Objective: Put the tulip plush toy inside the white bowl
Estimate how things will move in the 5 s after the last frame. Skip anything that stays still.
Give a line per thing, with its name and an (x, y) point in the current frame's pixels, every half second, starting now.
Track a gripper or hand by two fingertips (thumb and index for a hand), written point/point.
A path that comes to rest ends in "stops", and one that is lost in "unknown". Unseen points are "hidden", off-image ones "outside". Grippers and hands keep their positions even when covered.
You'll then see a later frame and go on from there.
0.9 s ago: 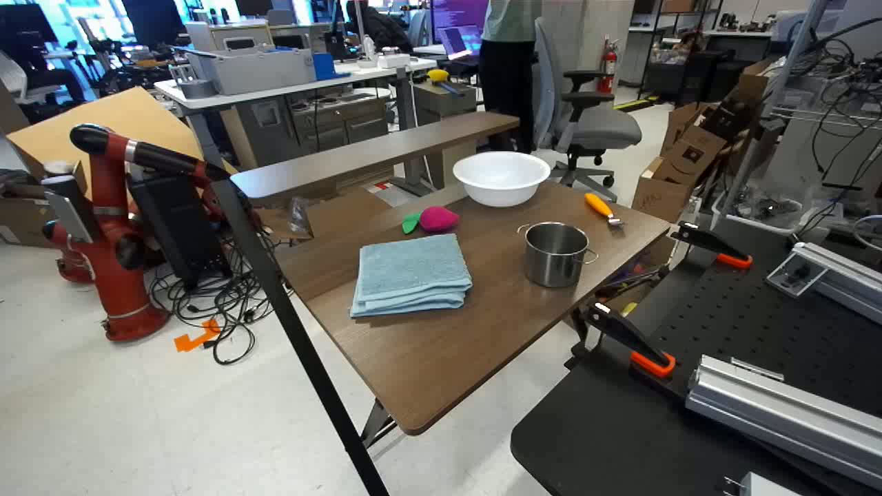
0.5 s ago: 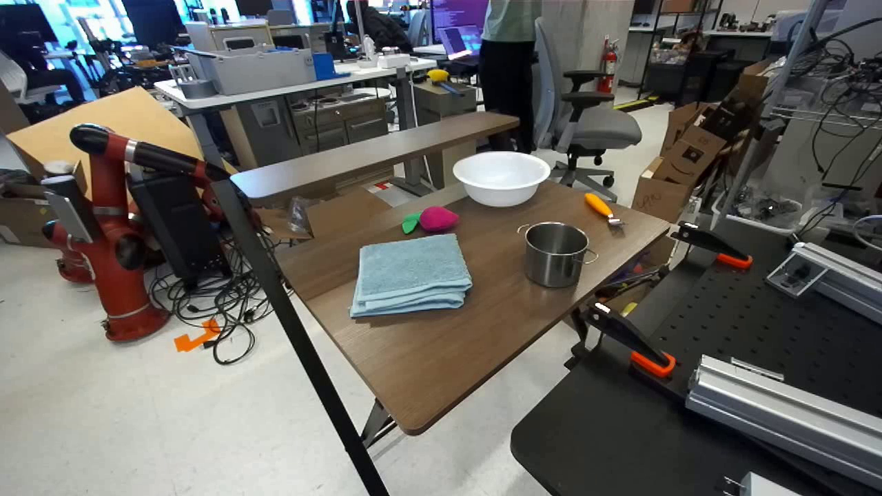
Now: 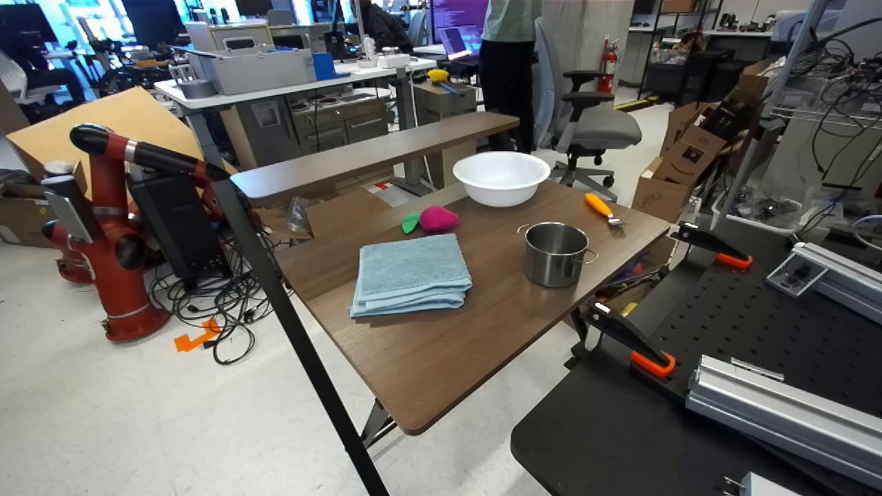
pink and green tulip plush toy: (433, 219) (433, 219) (433, 219) (433, 219) (433, 219) (433, 219) (433, 219) (433, 218) (434, 216) (434, 215) (438, 161)
human hand: outside outside outside outside (863, 150)/(860, 161) (848, 192)/(843, 203) (851, 216)/(837, 227) (855, 209)/(843, 219) (860, 197)/(851, 207) (864, 185)/(859, 195) outside
gripper: outside outside outside (593, 22)/(548, 29) (532, 106)/(485, 111) (499, 159)/(453, 162) (477, 193)/(433, 197) (465, 211)/(422, 215) (459, 215)/(432, 219) (442, 214)/(433, 215) (428, 167)/(421, 168)

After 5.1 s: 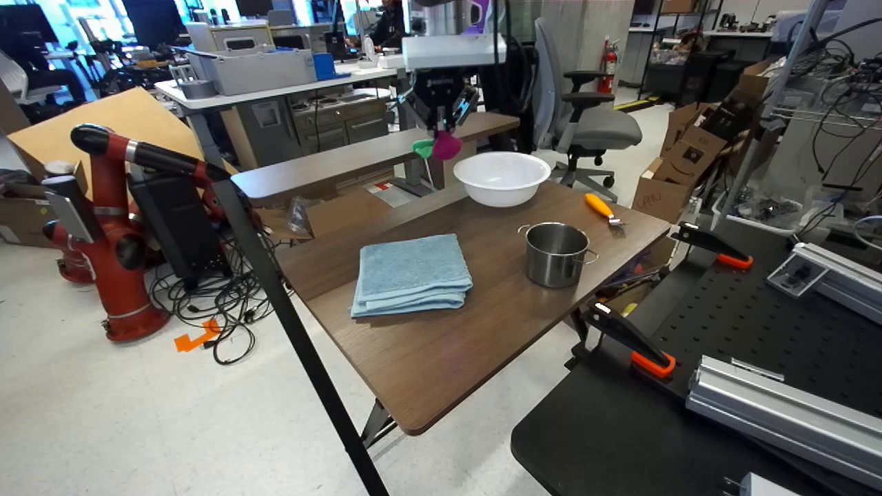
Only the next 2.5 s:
pink and green tulip plush toy: (440, 146) (466, 154) (493, 161) (518, 169) (508, 180) (506, 183)
human hand: outside outside outside (854, 200)/(841, 209) (854, 201)/(840, 211) (857, 177)/(848, 188)
gripper: (444, 148)/(436, 149) (522, 131)/(515, 132) (534, 145)/(527, 146) (522, 169)/(515, 170) (515, 185)/(503, 186) (521, 174)/(488, 178)

